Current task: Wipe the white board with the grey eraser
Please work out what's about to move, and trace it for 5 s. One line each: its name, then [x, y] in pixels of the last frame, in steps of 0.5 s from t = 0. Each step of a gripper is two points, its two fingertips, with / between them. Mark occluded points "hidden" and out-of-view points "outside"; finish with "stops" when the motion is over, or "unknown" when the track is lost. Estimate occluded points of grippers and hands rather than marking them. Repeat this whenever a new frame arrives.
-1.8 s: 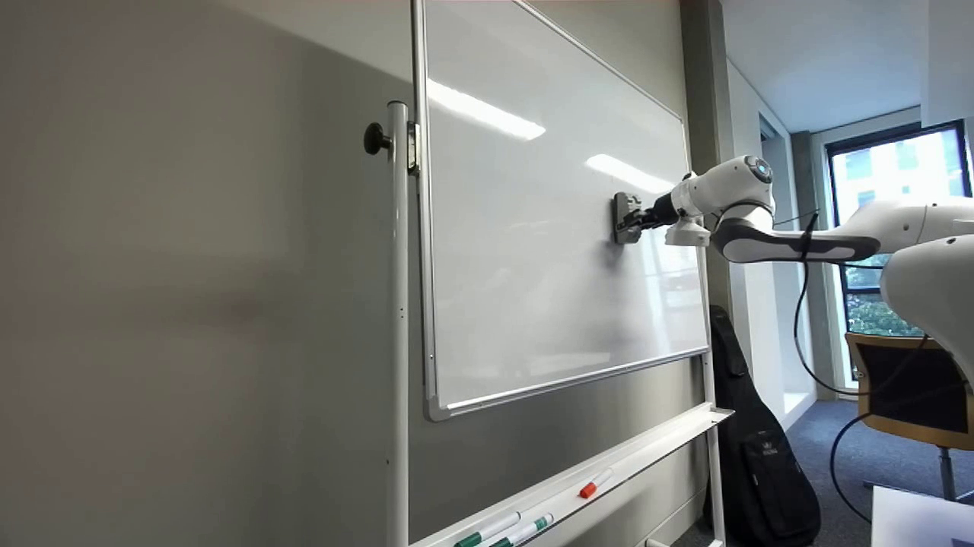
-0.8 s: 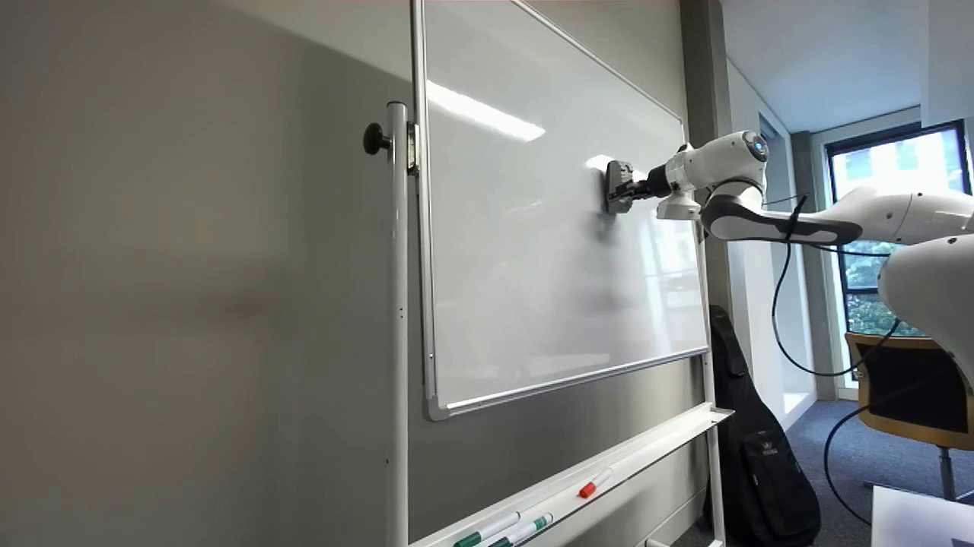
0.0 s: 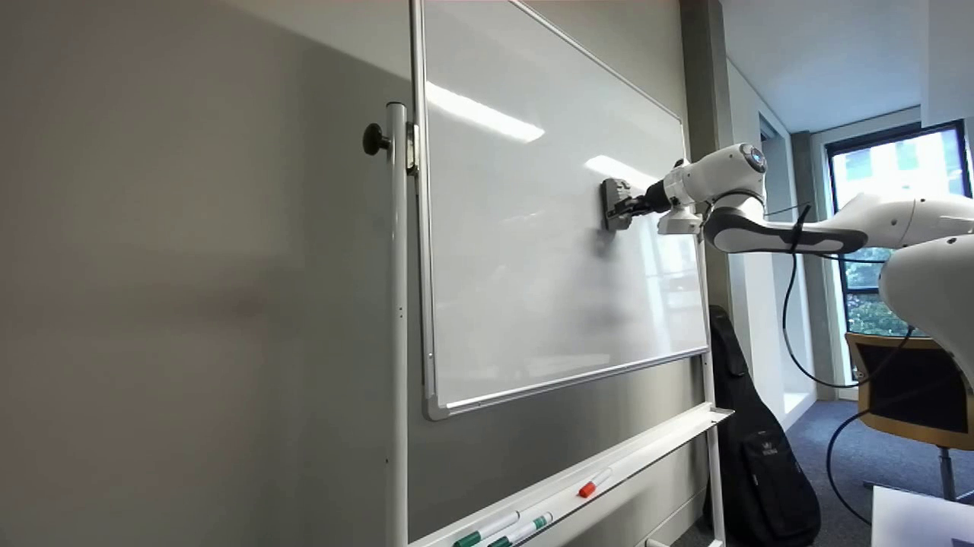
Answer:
grey eraser: [615, 205] [614, 201] [615, 186] [614, 171] [618, 192] [624, 220] [627, 236] [624, 233] [617, 217] [610, 195] [604, 172]
gripper: [620, 217]/[606, 217] [618, 216]/[605, 215] [619, 199]/[605, 198] [619, 182]/[605, 180] [619, 190]/[605, 188] [628, 234]/[614, 233] [631, 248]/[617, 247] [629, 245]/[615, 246] [621, 229]/[607, 229] [616, 210]/[602, 211] [608, 184]/[594, 184]

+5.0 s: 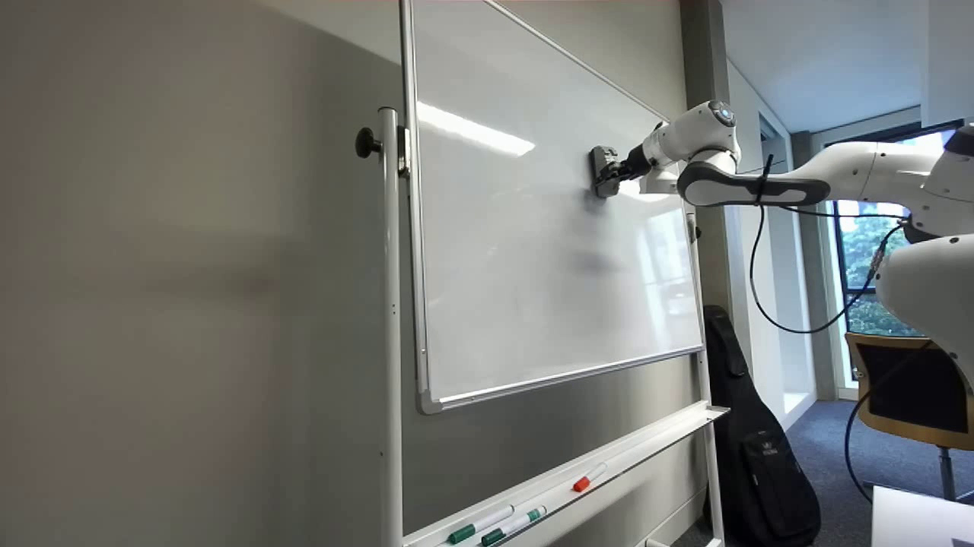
grey eraser: [604, 172] [601, 153] [602, 157] [608, 180] [614, 207] [594, 217] [568, 211] [571, 194] [595, 187] [618, 179] [616, 179]
gripper: [608, 184]/[594, 184] [605, 165]/[591, 164] [605, 168]/[591, 167] [610, 196]/[598, 195] [619, 220]/[606, 220] [597, 231]/[586, 231] [567, 227]/[557, 227] [571, 204]/[560, 203] [596, 191]/[584, 189] [621, 192]/[609, 191] [620, 191]/[607, 191]

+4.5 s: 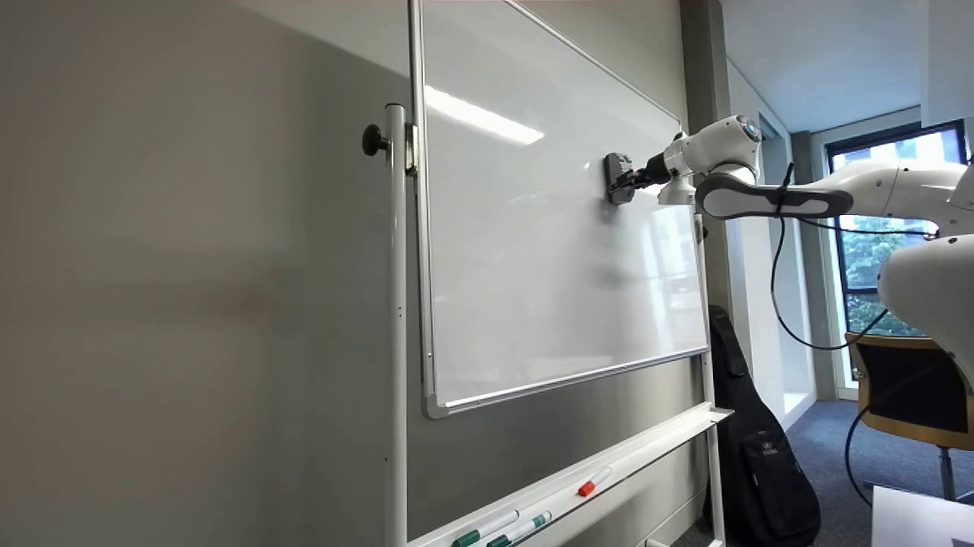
grey eraser: [618, 179] [616, 179] [609, 186] [596, 202] [582, 218] [579, 222] [588, 212] [597, 202] [609, 215] [617, 237] [615, 240]
gripper: [621, 192]/[608, 191] [620, 191]/[607, 191] [615, 192]/[603, 193] [598, 200]/[586, 201] [581, 226]/[571, 228] [578, 239]/[568, 240] [585, 219]/[574, 217] [601, 207]/[590, 206] [613, 226]/[602, 227] [623, 253]/[612, 255] [622, 253]/[610, 252]

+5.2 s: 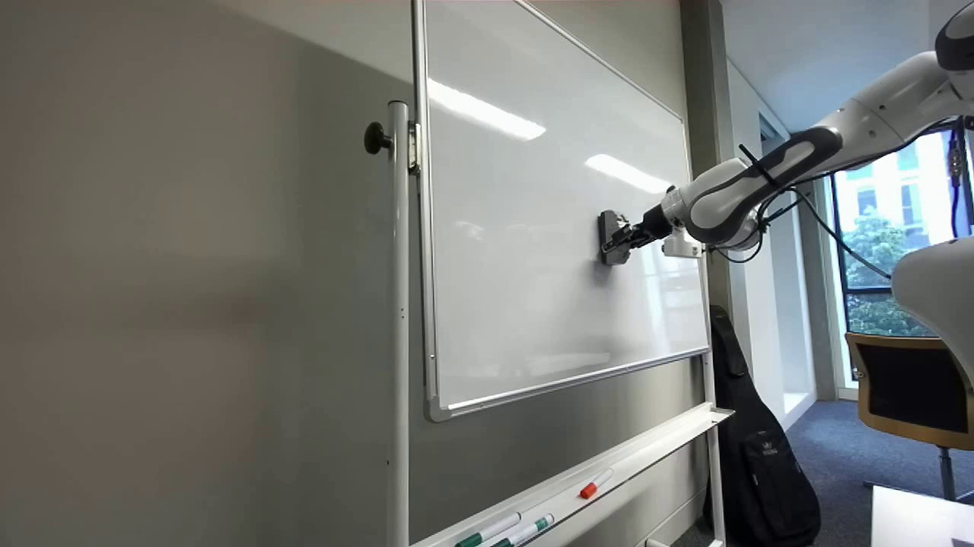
grey eraser: [613, 239] [630, 252] [648, 266] [664, 312] [684, 353] [689, 372] [678, 367] [670, 356] [648, 304] [637, 268] [635, 248]
gripper: [615, 252]/[603, 250] [618, 259]/[606, 259] [648, 279]/[636, 280] [669, 323]/[659, 326] [690, 364]/[683, 368] [708, 389]/[699, 393] [694, 379]/[684, 385] [685, 367]/[674, 374] [654, 313]/[640, 315] [641, 280]/[625, 281] [638, 260]/[622, 260]

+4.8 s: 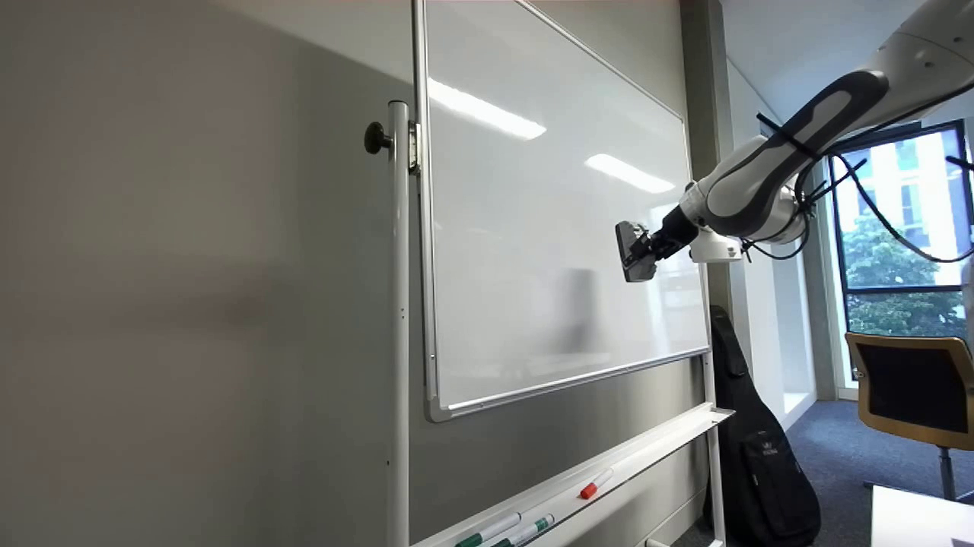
grey eraser: [635, 252] [636, 241] [635, 238] [634, 237] [634, 236] [636, 237] [636, 237] [638, 248] [641, 261] [658, 291] [687, 336]
gripper: [639, 266]/[623, 266] [637, 256]/[622, 255] [640, 246]/[624, 245] [635, 250]/[619, 248] [636, 251]/[620, 249] [638, 252]/[622, 250] [638, 252]/[622, 250] [638, 252]/[622, 250] [638, 254]/[622, 252] [668, 307]/[651, 307] [703, 352]/[687, 353]

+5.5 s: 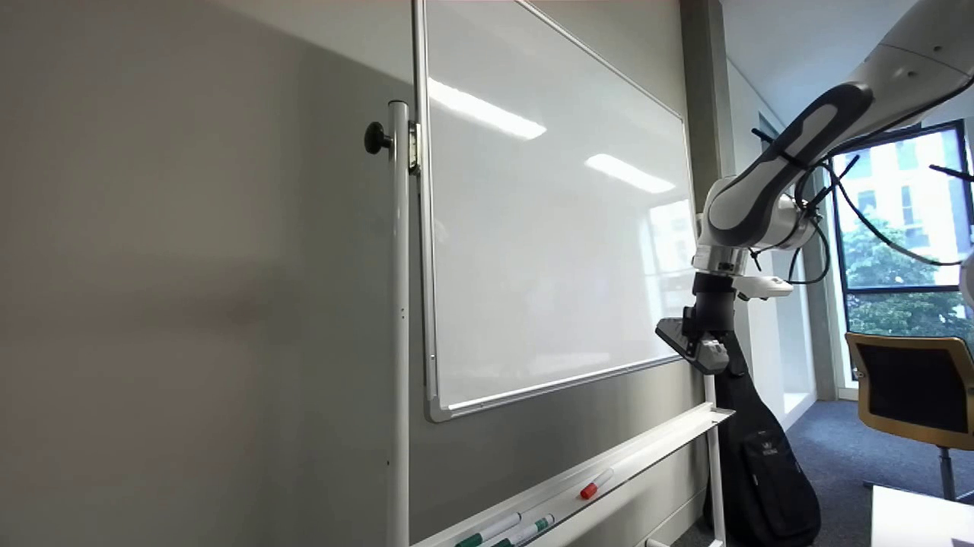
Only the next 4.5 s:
grey eraser: [692, 345] [692, 345] [692, 345] [697, 363] [695, 403] [676, 423] [657, 435] [649, 435] [642, 436] [641, 447]
gripper: [707, 358]/[691, 360] [707, 358]/[691, 360] [708, 358]/[692, 360] [712, 374]/[695, 377] [717, 416]/[699, 421] [689, 433]/[670, 438] [675, 447]/[657, 454] [666, 447]/[651, 454] [655, 443]/[642, 451] [656, 456]/[643, 464]

